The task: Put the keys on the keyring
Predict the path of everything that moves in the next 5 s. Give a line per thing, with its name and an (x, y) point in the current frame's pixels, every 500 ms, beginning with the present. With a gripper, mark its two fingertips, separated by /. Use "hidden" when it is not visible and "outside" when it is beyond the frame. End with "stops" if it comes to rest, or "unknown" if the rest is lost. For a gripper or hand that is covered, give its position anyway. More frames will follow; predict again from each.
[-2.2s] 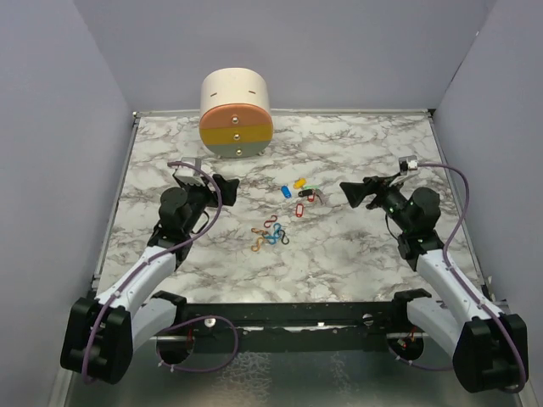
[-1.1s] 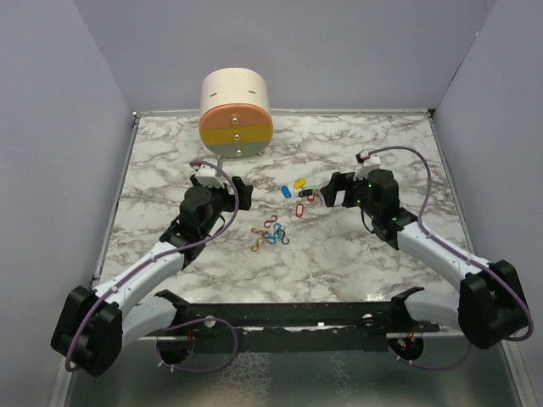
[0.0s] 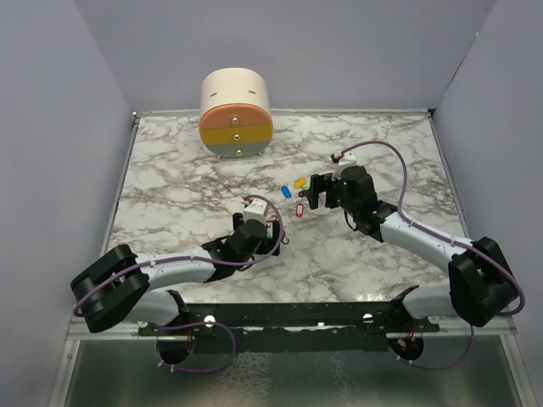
robot's left gripper: (255, 231)/(280, 237) (262, 237)/(288, 244) (260, 235)/(286, 242) (254, 223)/(280, 229) (253, 217)/(280, 222) (243, 209)/(270, 211) (238, 214)/(265, 215) (236, 214)/(264, 215) stops
robot's right gripper: (307, 192)/(334, 186) (312, 188)/(340, 182) (313, 188)/(341, 183) (313, 188)/(341, 183) (311, 189)/(339, 183) (301, 201)/(316, 196) (294, 204)/(304, 201) (292, 200)/(299, 198) stops

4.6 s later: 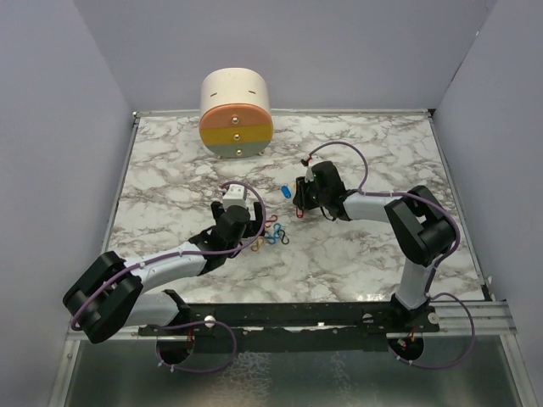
key with red tag: (300, 209) (300, 209) (300, 210) (305, 205) (313, 196) stops
robot's left gripper: (234, 216)/(262, 217) (234, 216)/(261, 217) (234, 216)/(261, 217) (234, 217)/(261, 218) (237, 231)/(263, 233) (245, 238)/(266, 242) (250, 240)/(265, 244) (256, 241)/(267, 244) (255, 242)/(267, 245) (259, 244)/(262, 244) (256, 244)/(259, 244)
robot's right gripper: (294, 201)/(300, 199) (295, 201)/(299, 200) (298, 201)/(299, 201) (307, 197)/(308, 196) (313, 186)/(314, 185) (315, 188)/(316, 187) (315, 188)/(316, 188) (315, 188)/(316, 188) (315, 188)/(317, 188) (316, 188)/(317, 188) (313, 191)/(314, 191)

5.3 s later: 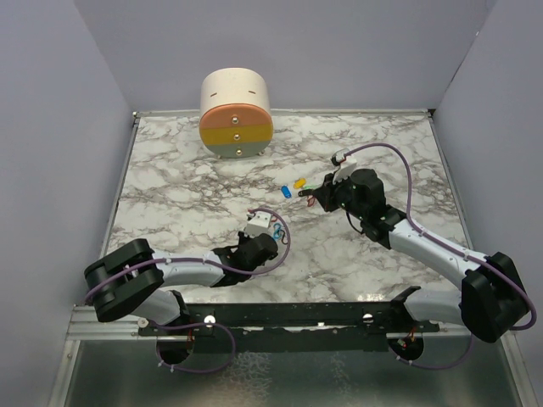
key with red tag: (312, 199) (312, 199) (312, 200) (310, 201) (301, 208) (293, 216) (290, 217) stops
robot's left gripper: (255, 245)/(258, 246) (251, 244)/(264, 247) (252, 246)/(259, 248) (254, 246)/(255, 246) (275, 217)/(276, 217) (277, 210)/(278, 211) (279, 211)/(280, 211) stops
robot's right gripper: (312, 192)/(313, 191) (312, 192)/(313, 191) (312, 192)/(313, 191) (310, 193)/(311, 192) (298, 200)/(299, 199) (291, 207)/(291, 206) (286, 211)/(287, 210) (285, 210)/(286, 210) (286, 209)/(287, 209) (288, 208)/(288, 207) (289, 206)/(290, 205)

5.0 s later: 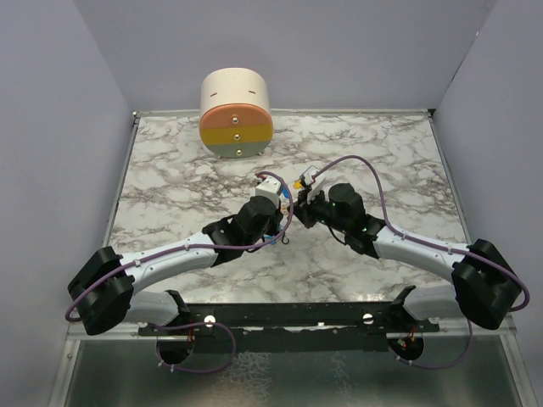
key with red tag: (288, 217) (289, 215) (296, 209) hidden (350, 187) hidden hidden (361, 185) hidden hidden hidden
orange S-shaped clip: (284, 210) (285, 210) (288, 209) hidden (348, 182) (351, 179) stops
robot's left gripper: (280, 214)/(281, 214) (279, 214)/(282, 215) (258, 212)/(279, 217) (248, 215)/(276, 220) (248, 214)/(276, 218) (242, 217)/(270, 219) (239, 218)/(267, 220) (236, 220)/(264, 222) stops
robot's right gripper: (289, 206)/(290, 205) (290, 206)/(291, 205) (300, 199)/(301, 198) (340, 181)/(341, 180) (351, 175)/(364, 177) (298, 181)/(311, 178) (279, 187)/(291, 183) (279, 187)/(290, 184) (278, 187)/(289, 186) (280, 185)/(286, 185) (283, 185)/(285, 185)

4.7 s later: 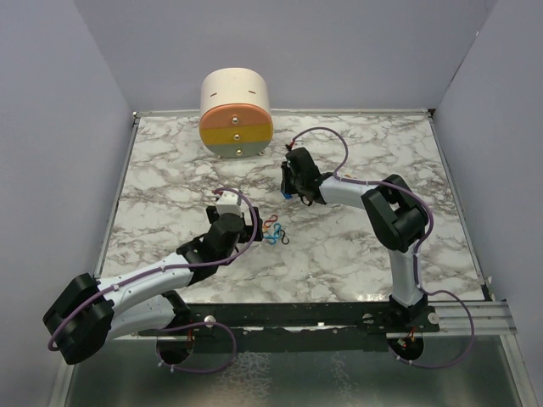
key with blue tag: (286, 192) (285, 192) (292, 194) (299, 193) (303, 190) stops
robot's left gripper: (233, 218)/(261, 220) (233, 218)/(261, 219) (233, 219)/(261, 220) (235, 224)/(261, 226) (244, 230)/(268, 232) (251, 233)/(274, 236) (256, 228)/(280, 230) (257, 220)/(281, 222) (254, 220)/(274, 222) (248, 220)/(267, 221) (247, 218)/(266, 219)
robot's right gripper: (282, 186)/(286, 185) (284, 185)/(285, 184) (292, 191)/(293, 191) (300, 188)/(301, 188) (304, 182)/(305, 182) stops

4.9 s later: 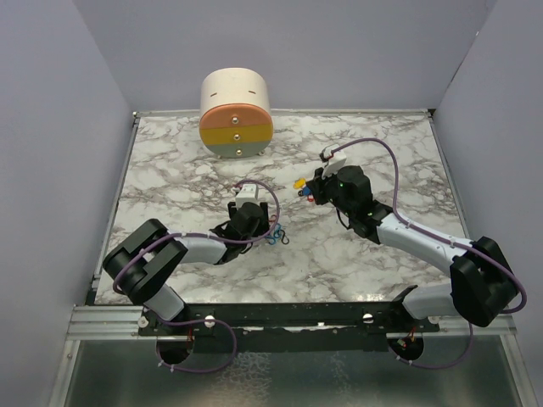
robot's left gripper: (247, 218)/(266, 219) (247, 218)/(265, 218) (239, 219)/(258, 219) (233, 224)/(253, 223) (239, 227)/(259, 228) (236, 228)/(258, 230) (233, 226)/(256, 227) (238, 232)/(259, 234) (244, 229)/(260, 231) (250, 230)/(254, 231) (249, 230)/(249, 230)

